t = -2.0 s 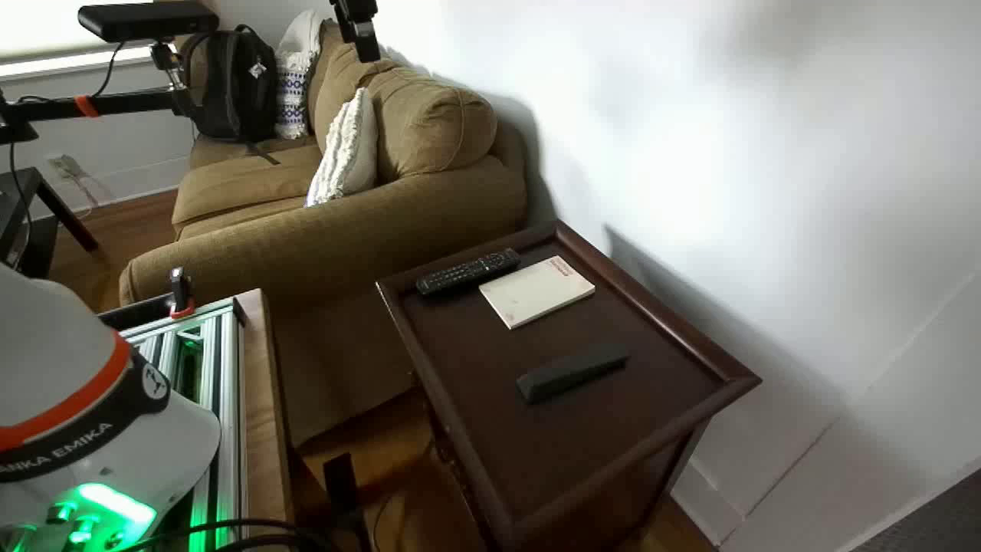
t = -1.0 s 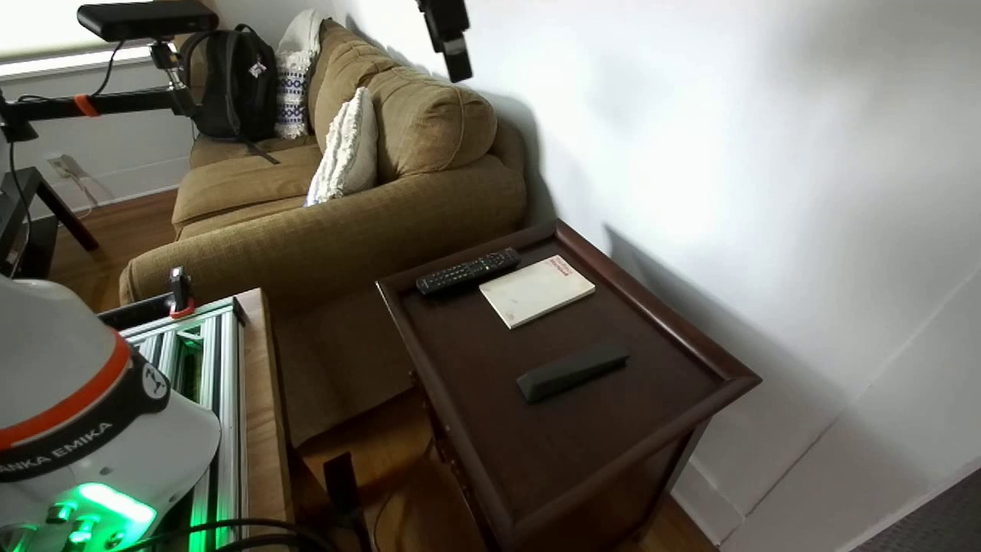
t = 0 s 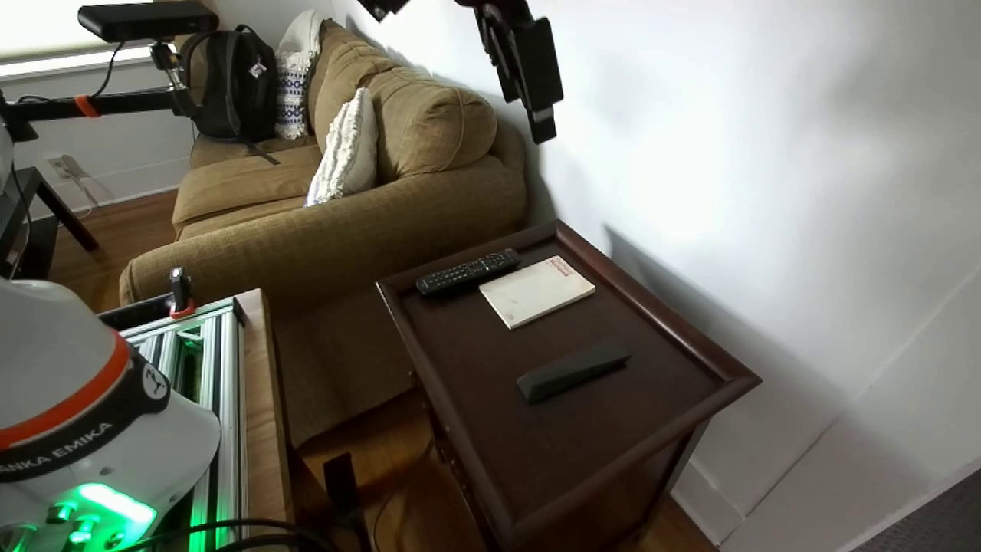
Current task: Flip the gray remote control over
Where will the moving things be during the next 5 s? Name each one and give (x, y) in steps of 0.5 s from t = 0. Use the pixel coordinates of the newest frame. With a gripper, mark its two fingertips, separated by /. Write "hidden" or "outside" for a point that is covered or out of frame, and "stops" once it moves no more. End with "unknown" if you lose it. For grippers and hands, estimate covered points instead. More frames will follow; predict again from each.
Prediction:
gripper: (547, 138)/(517, 101) (578, 243)/(541, 199) (604, 292)/(569, 249) (618, 317)/(585, 274) (621, 321)/(588, 276) (630, 359)/(597, 312) (631, 376)/(599, 332) (635, 375)/(604, 334) (629, 372)/(600, 334) (620, 368)/(601, 344) (638, 374)/(605, 335)

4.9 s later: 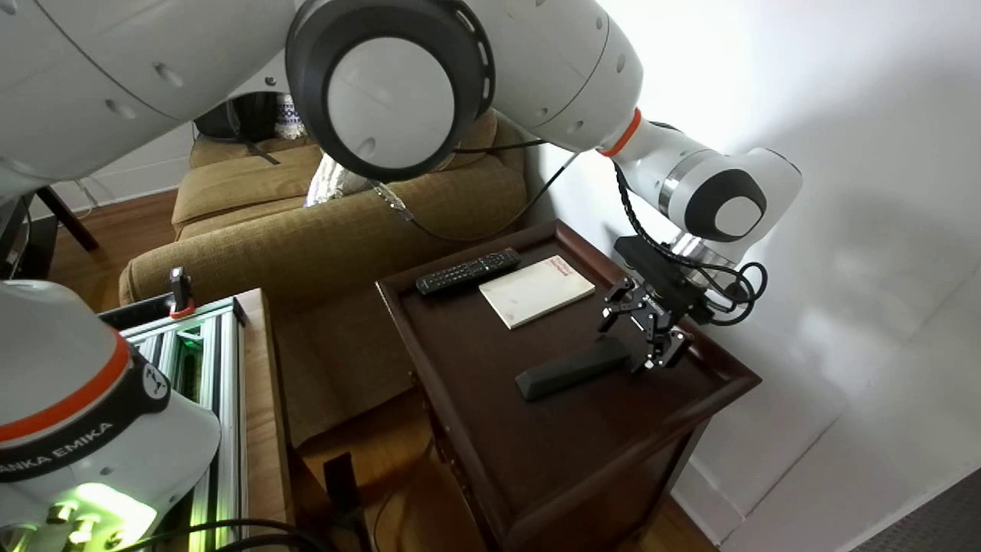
gray remote control: (573, 371) (574, 371) (570, 374) (571, 377) (590, 370) (622, 337) (628, 309) (615, 297) (609, 294) (602, 291) (608, 283)
gripper: (635, 374)/(604, 335) (634, 370)/(613, 346) (628, 375)/(603, 345) (623, 377)/(598, 346) (628, 368)/(609, 347) (677, 322)/(653, 309) (670, 282)/(647, 272) (655, 263)/(631, 254) (632, 240)/(608, 233) stops

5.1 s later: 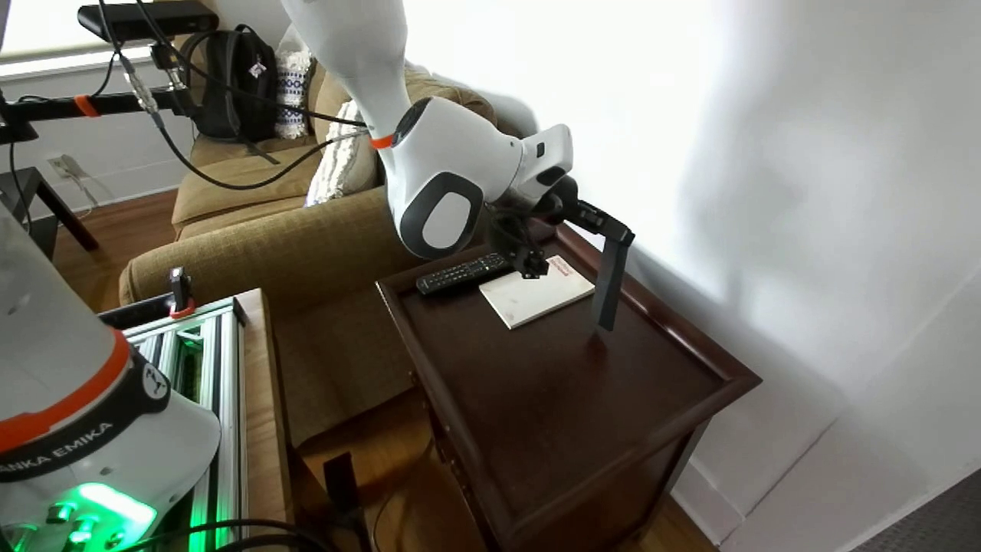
gray remote control: (610, 282) (627, 294) (647, 304) (649, 304) (651, 305) (651, 305) (647, 305) (624, 316) (599, 329) stops
gripper: (628, 238)/(609, 229) (641, 249)/(625, 239) (656, 258)/(641, 249) (658, 252)/(643, 244) (658, 257)/(645, 249) (657, 259)/(646, 250) (651, 260)/(640, 251) (633, 268)/(621, 256) (631, 272)/(623, 263) (640, 278)/(622, 257) (632, 297)/(614, 269)

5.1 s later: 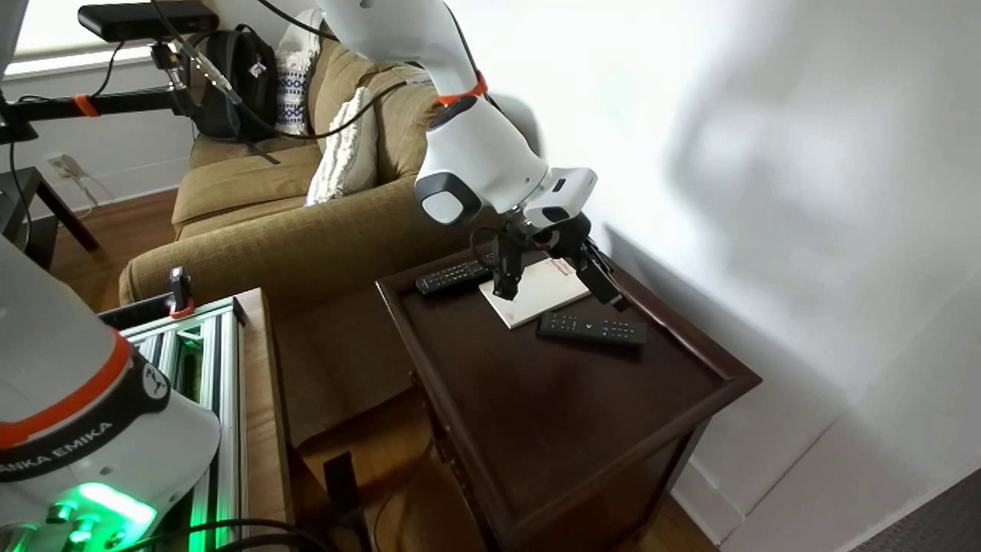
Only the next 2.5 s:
gripper: (625, 304)/(609, 273) (610, 343)/(597, 303) (607, 350)/(595, 309) (608, 339)/(597, 297) (585, 351)/(577, 306) (583, 349)/(576, 303)

